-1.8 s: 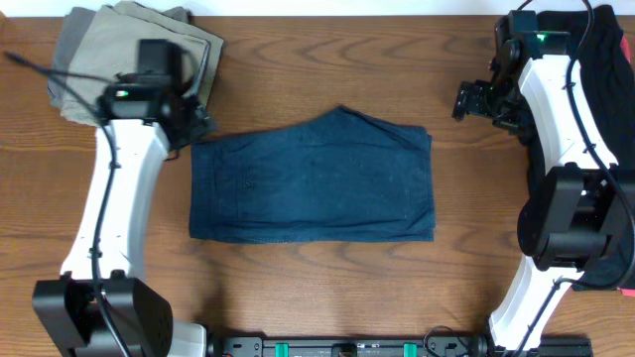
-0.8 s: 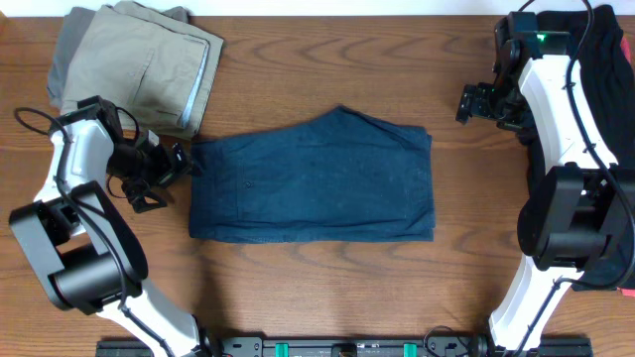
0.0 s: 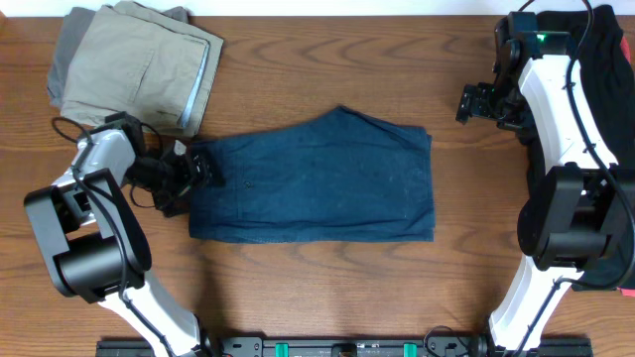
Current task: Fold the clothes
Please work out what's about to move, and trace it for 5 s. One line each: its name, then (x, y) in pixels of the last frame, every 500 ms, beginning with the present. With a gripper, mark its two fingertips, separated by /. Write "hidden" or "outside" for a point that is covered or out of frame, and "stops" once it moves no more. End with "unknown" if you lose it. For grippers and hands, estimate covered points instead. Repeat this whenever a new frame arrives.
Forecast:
navy blue shorts: (319, 182) (325, 180) (303, 183) (280, 182) (293, 184) (310, 187) (315, 191) (319, 195) (323, 201) (330, 205) (330, 205)
robot's left gripper: (197, 206)/(223, 185) (218, 198)/(219, 197) (192, 194)/(193, 193) (173, 158)/(174, 158) (248, 145)/(250, 145) (298, 150)/(299, 150) (315, 172)/(316, 172) (328, 172)/(329, 172) (343, 190)/(344, 190) (333, 200)/(371, 204) (344, 203)/(349, 203)

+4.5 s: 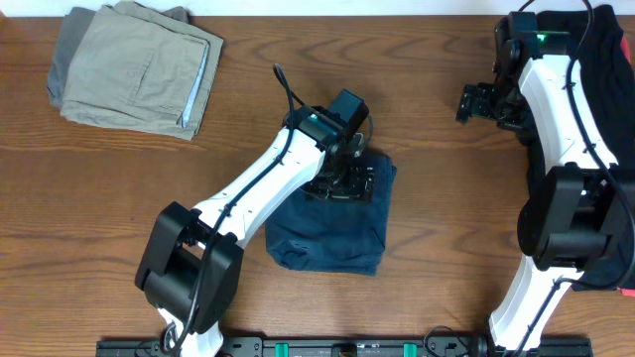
navy blue shorts: (330, 205) (330, 205) (330, 205) (330, 205) (330, 205) (330, 205) (330, 206) (326, 207) (326, 207) (323, 223) (323, 223)
robot's left gripper: (333, 200)/(371, 204) (344, 203)/(349, 203) (339, 239)/(342, 239) (333, 258)/(334, 259) (365, 190)/(367, 190) (367, 159)/(368, 159) (352, 155)/(359, 155) (303, 168)/(312, 169) (292, 233)/(299, 234) (299, 260)/(300, 260) (294, 262)/(295, 262)

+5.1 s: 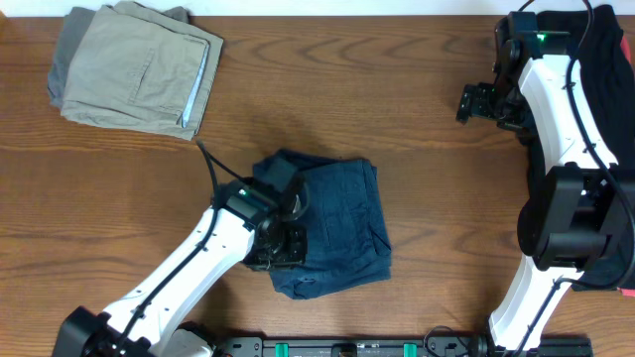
robot's left gripper: (294, 266)/(295, 265) (290, 287)/(291, 287) (292, 248)/(293, 248) (272, 218)/(273, 218) (265, 220)/(266, 219) (267, 173)/(269, 172) (277, 174)/(278, 174) (257, 183)/(258, 183) (280, 240)/(281, 240) (284, 265)/(285, 265) (252, 246)/(289, 237)

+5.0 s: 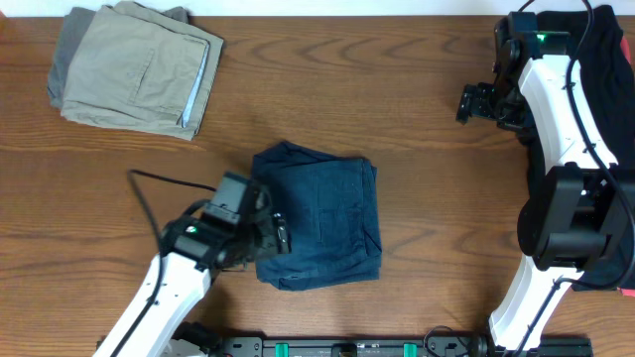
navy blue shorts: (316, 218) (316, 218) (316, 218) (333, 223) (311, 199) (247, 126) (184, 54) (169, 58) (155, 62) stops
robot's left gripper: (252, 246)/(289, 237) (215, 218)/(257, 204) (256, 213)/(284, 203) (284, 225)/(285, 224) (269, 190)/(270, 189) (214, 92)/(215, 93) (146, 41)/(147, 41) (125, 47)/(127, 47) (79, 49)/(112, 49) (80, 71)/(132, 61) (130, 160)/(180, 140)

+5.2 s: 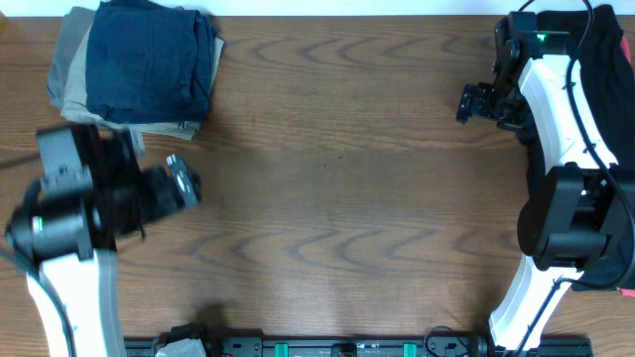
robot's left gripper: (149, 203)/(198, 182) (159, 272)/(214, 256) (168, 263)/(224, 258) (169, 206)/(226, 213) (164, 196)/(219, 197) (153, 201)/(205, 192) (157, 206)/(208, 197) stops
robot's right gripper: (467, 121)/(515, 133) (467, 121)/(515, 133) (467, 121)/(515, 133) (467, 121)/(515, 133) (467, 121)/(515, 133) (467, 121)/(515, 133) (467, 121)/(515, 133) (467, 121)/(515, 133) (467, 121)/(515, 133) (448, 109)/(500, 117) (417, 105)/(481, 100)

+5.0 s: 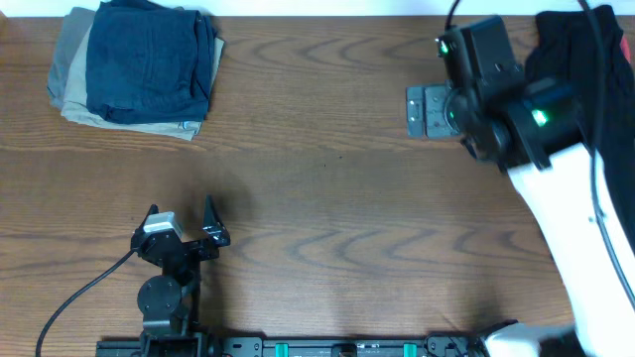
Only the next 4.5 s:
robot's right gripper: (417, 105)/(481, 100) (438, 161)/(496, 159) (454, 203)/(506, 201) (457, 201)/(508, 198) (465, 198)/(516, 199) stops

